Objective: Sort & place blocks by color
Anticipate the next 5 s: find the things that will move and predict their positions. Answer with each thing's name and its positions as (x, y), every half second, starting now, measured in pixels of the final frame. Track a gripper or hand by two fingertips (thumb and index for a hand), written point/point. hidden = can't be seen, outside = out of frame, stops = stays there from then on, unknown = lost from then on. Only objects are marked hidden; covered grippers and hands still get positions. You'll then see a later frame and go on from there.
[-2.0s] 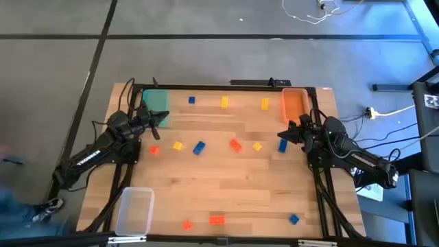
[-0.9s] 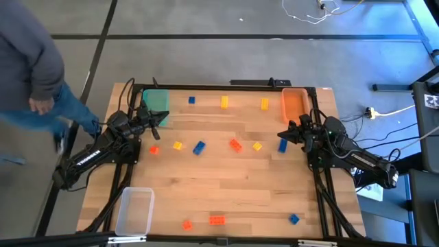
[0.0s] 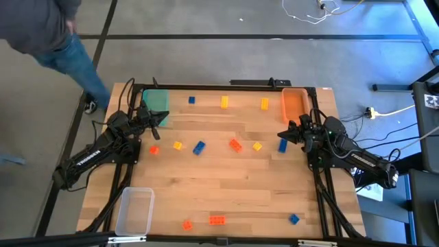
human hand: (74, 26)/(73, 33) outside (144, 23)/(140, 30) (218, 17)/(211, 24) (294, 9)/(287, 16) (352, 15)/(353, 18) (375, 11)/(381, 12) (378, 3)/(383, 4) (383, 2)/(388, 3) (388, 3)/(393, 4) (390, 3)/(395, 6)
robot's left gripper: (169, 113)/(169, 113) (170, 113)/(170, 113) (158, 108)/(158, 108) (167, 118)/(167, 118) (169, 121)/(170, 122) (169, 119)/(171, 125) (169, 120)/(173, 127) (179, 120)/(186, 129) (189, 135)/(197, 144) (192, 140)/(200, 149) (192, 144)/(200, 154)

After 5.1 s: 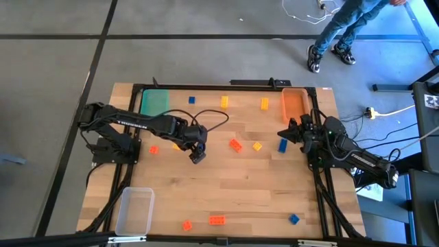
long blue block: hidden hidden hidden (199, 148) (199, 148) (199, 150) (195, 143) (183, 123) (167, 108) (163, 107) (160, 106)
robot's left gripper: (192, 144)/(200, 154) (196, 143)/(204, 152) (198, 144)/(206, 153) (198, 142)/(207, 151) (198, 144)/(206, 153) (200, 148)/(204, 152) (199, 140)/(203, 143) (185, 117)/(190, 119) (163, 100)/(168, 101) (155, 97)/(161, 98) (159, 103)/(164, 105)
robot's right gripper: (278, 133)/(278, 133) (284, 133)/(284, 133) (288, 126)/(288, 126) (281, 128)/(281, 127) (281, 128)/(281, 127) (281, 128)/(281, 127) (280, 124)/(280, 123) (281, 127)/(281, 127) (279, 119)/(279, 119) (274, 118)/(274, 118) (273, 116)/(273, 116)

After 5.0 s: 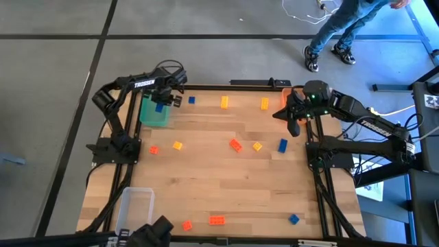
human hand: (390, 5)/(396, 9) (392, 8)/(397, 10) (393, 10)/(399, 12) (394, 12)/(400, 13) (394, 23)/(402, 23) (384, 28)/(391, 30) (384, 27)/(389, 29) outside outside outside outside
robot's left gripper: (159, 103)/(164, 105) (158, 103)/(165, 106) (166, 101)/(174, 104) (179, 118)/(186, 123) (186, 136)/(191, 143) (185, 142)/(189, 151) stops
robot's right gripper: (273, 116)/(273, 116) (273, 116)/(273, 116) (272, 115)/(272, 115) (272, 120)/(273, 116) (271, 123)/(272, 114) (275, 144)/(272, 134) (264, 150)/(265, 143) (253, 152)/(256, 146) (252, 148)/(256, 141) (258, 148)/(264, 142) (256, 151)/(262, 144)

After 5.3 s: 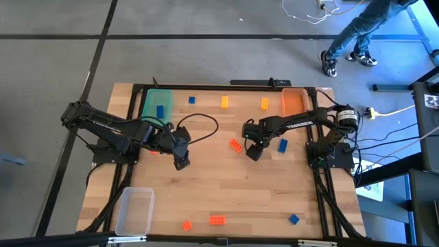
robot's left gripper: (186, 143)/(189, 152) (186, 143)/(190, 152) (194, 138)/(197, 147) (199, 131)/(202, 140) (199, 130)/(202, 139) (199, 130)/(202, 139) (199, 130)/(202, 139) (200, 132)/(202, 142) (200, 134)/(201, 143) stops
robot's right gripper: (255, 152)/(260, 145) (258, 149)/(261, 145) (272, 128)/(276, 125) (292, 113)/(298, 111) (295, 112)/(301, 111) (293, 113)/(301, 110) (287, 133)/(294, 133) (279, 140)/(285, 138) (250, 142)/(254, 139) (235, 142)/(238, 138) (235, 147)/(238, 140)

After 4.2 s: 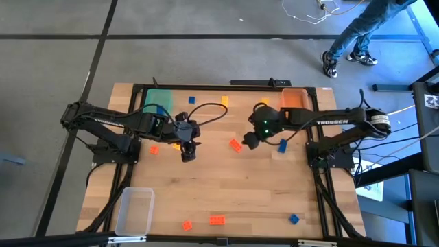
long orange-red block: (235, 145) (235, 145) (235, 145) (235, 145) (235, 145) (235, 145) (235, 145) (231, 141) (223, 140) (219, 138) (216, 137)
robot's left gripper: (200, 134)/(201, 143) (200, 136)/(201, 145) (200, 136)/(201, 145) (200, 136)/(201, 145) (200, 136)/(201, 145) (200, 136)/(201, 145) (200, 136)/(201, 145) (200, 136)/(201, 145) (200, 130)/(198, 140) (207, 127)/(205, 136) (205, 128)/(203, 136)
robot's right gripper: (241, 143)/(245, 140) (235, 144)/(238, 139) (234, 149)/(238, 142) (234, 148)/(239, 141) (235, 150)/(240, 142) (237, 153)/(242, 145) (238, 149)/(241, 145) (232, 144)/(235, 139) (225, 147)/(227, 142) (219, 142)/(219, 137) (220, 141)/(220, 136)

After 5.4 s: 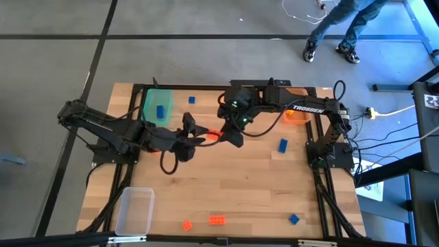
long orange-red block: (214, 135) (213, 135) (213, 136) (210, 138) (201, 140) (176, 161) (142, 193) hidden hidden hidden (140, 199)
human hand: outside outside outside outside outside (354, 17)/(361, 22) (217, 28)/(222, 34) (187, 41)/(192, 45) (115, 60)/(122, 64) (34, 88)/(40, 92) outside
robot's left gripper: (209, 131)/(206, 139) (211, 133)/(208, 141) (215, 133)/(212, 140) (215, 135)/(213, 138) (207, 136)/(206, 140) (175, 161)/(174, 165) (139, 191)/(140, 195) (136, 201)/(138, 204) (135, 201)/(137, 207) (136, 198)/(139, 205) (152, 163)/(157, 168)
robot's right gripper: (219, 141)/(220, 136) (217, 141)/(217, 136) (217, 142)/(217, 137) (217, 142)/(217, 137) (221, 141)/(220, 133) (230, 114)/(231, 104) (231, 114)/(230, 102) (231, 114)/(230, 102) (231, 114)/(230, 102) (233, 115)/(233, 104) (242, 115)/(242, 105)

